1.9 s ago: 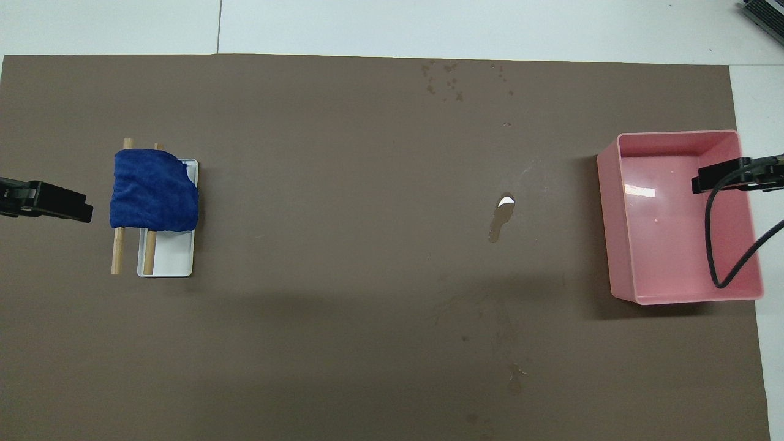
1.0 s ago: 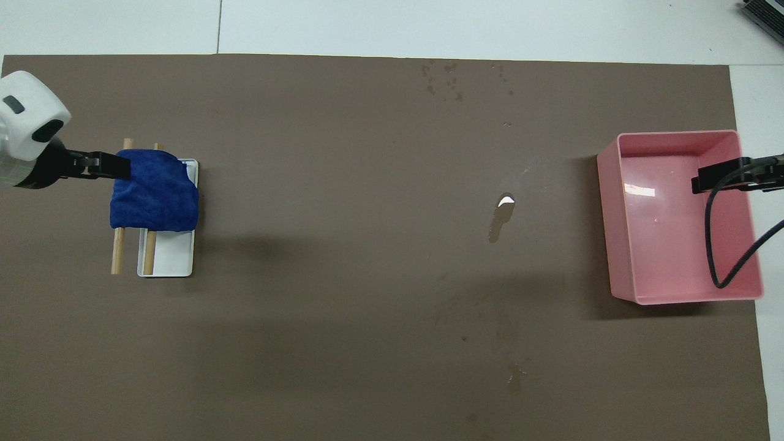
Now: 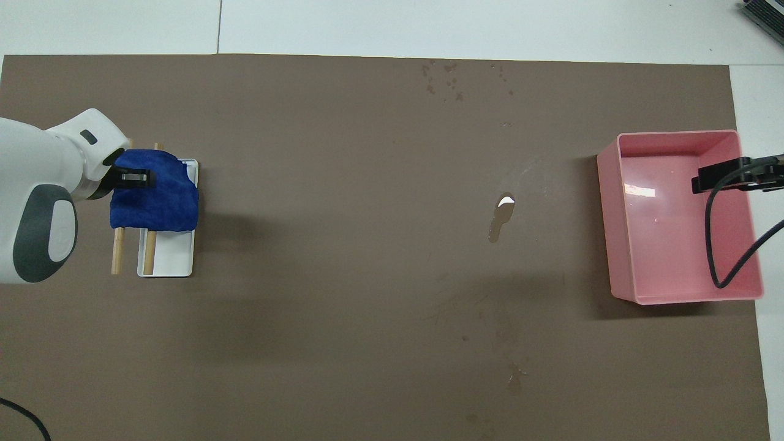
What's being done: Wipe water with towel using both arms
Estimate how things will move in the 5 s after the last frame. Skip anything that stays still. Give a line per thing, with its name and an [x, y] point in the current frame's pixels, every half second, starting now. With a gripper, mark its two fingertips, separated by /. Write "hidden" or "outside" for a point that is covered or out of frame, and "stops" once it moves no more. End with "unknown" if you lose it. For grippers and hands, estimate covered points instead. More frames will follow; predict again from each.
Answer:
blue towel: [154, 190] [154, 190] [152, 190] [198, 170] [270, 159] [357, 167] [413, 180] [437, 195] [441, 199] stops
robot's left gripper: [146, 180]/[109, 179] [120, 177]/[116, 177] [118, 179]/[114, 179] [145, 150]/[143, 154] [234, 125]/[234, 130] [330, 134]/[331, 139] [394, 150]/[395, 156] [411, 166]/[412, 171] [432, 196]/[433, 201] [426, 206]/[427, 211] [427, 208]/[428, 213]
robot's right gripper: [765, 183]/[698, 185] [765, 183]/[698, 185] [765, 183]/[698, 185] [764, 183]/[698, 185] [752, 177]/[688, 187] [630, 163]/[574, 194] [547, 168]/[494, 206] [499, 190]/[446, 230] [483, 173]/[432, 214] [468, 185]/[446, 202] [467, 190]/[461, 196]

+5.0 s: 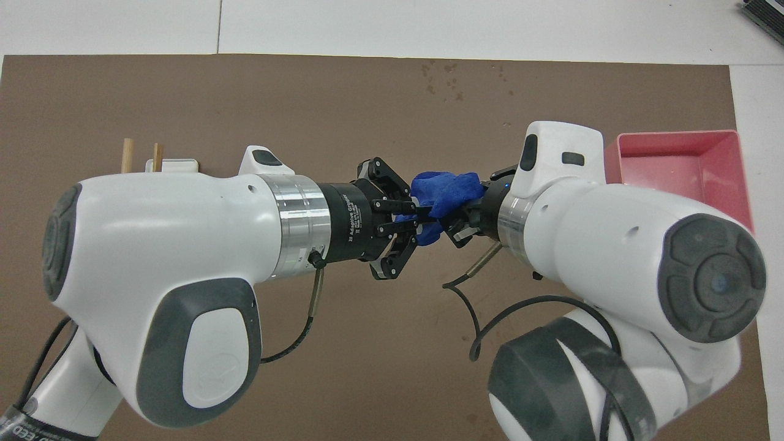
blue towel: [445, 200] [535, 180] [534, 179] [526, 178] [510, 180] [497, 188] [498, 208] [480, 224] [470, 218] [475, 219] [513, 225]
robot's left gripper: [427, 208]/[428, 214] [422, 196]/[425, 220] [322, 127]/[328, 197] [220, 116]/[197, 172] [168, 189]/[104, 195] [115, 206]/[43, 199] stops
robot's right gripper: [469, 190]/[463, 195] [556, 164]/[550, 170] [564, 164]/[559, 170] [550, 161]/[546, 166] [527, 168]/[523, 172] [506, 198]/[501, 201] [510, 231]/[505, 232] [474, 232]/[469, 230] [453, 217]/[448, 213] [488, 231]/[483, 230] [538, 229]/[533, 231]

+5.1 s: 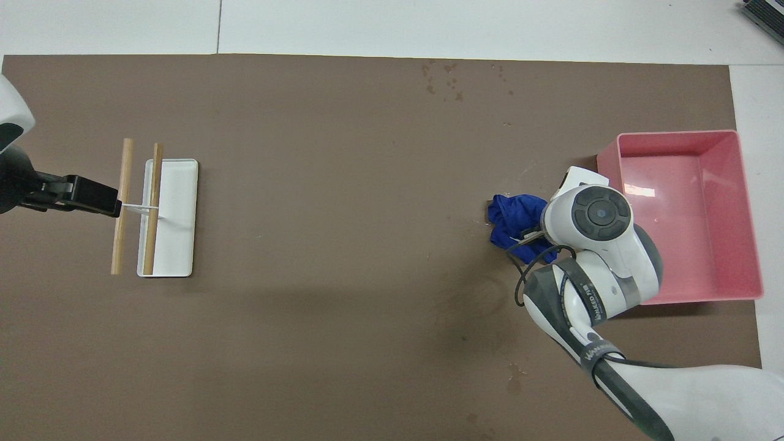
blue towel: [521, 225] [535, 221] [515, 220] [482, 214] [520, 199] [600, 192] [704, 198] [711, 200] [674, 207] [660, 209] [660, 209]
robot's right gripper: [549, 225]/[544, 227] [571, 208]/[567, 212] [541, 218]/[536, 220] [486, 221]/[481, 221] [525, 208]/[519, 209] [613, 197]/[606, 198] [747, 199]/[739, 203] [735, 207]/[729, 211] [702, 205]/[696, 208] [703, 197]/[677, 210] [714, 185]/[668, 207]

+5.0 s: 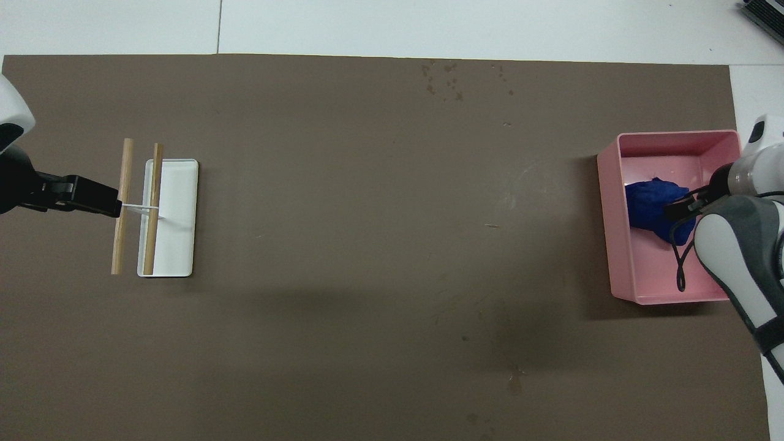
robot's right gripper: [714, 185]/[668, 207] [701, 181]/[648, 196] [750, 196]/[688, 214] [763, 205]/[696, 222] [748, 202]/[679, 217] [722, 196]/[658, 209] [734, 192]/[669, 203] [750, 184]/[683, 195] [751, 184]/[683, 194] [749, 185]/[682, 193] [743, 186]/[675, 193]

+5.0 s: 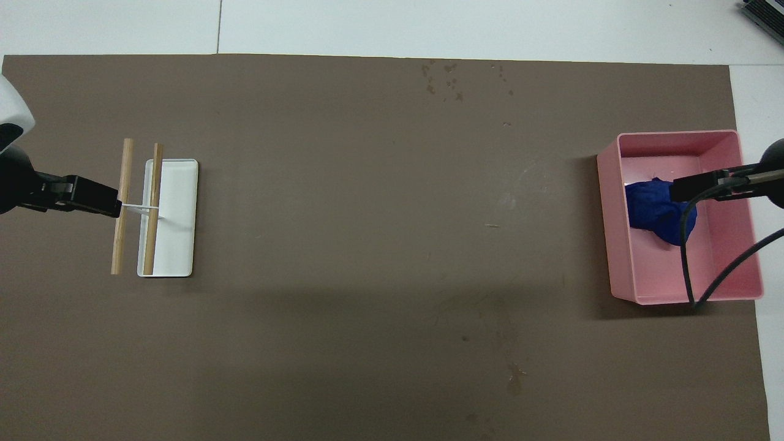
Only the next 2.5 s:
robot's right gripper: [744, 185]/[676, 193] [761, 187]/[693, 191] [764, 187]/[696, 190] [756, 186]/[689, 189] [759, 187]/[692, 189] [758, 196]/[691, 199]

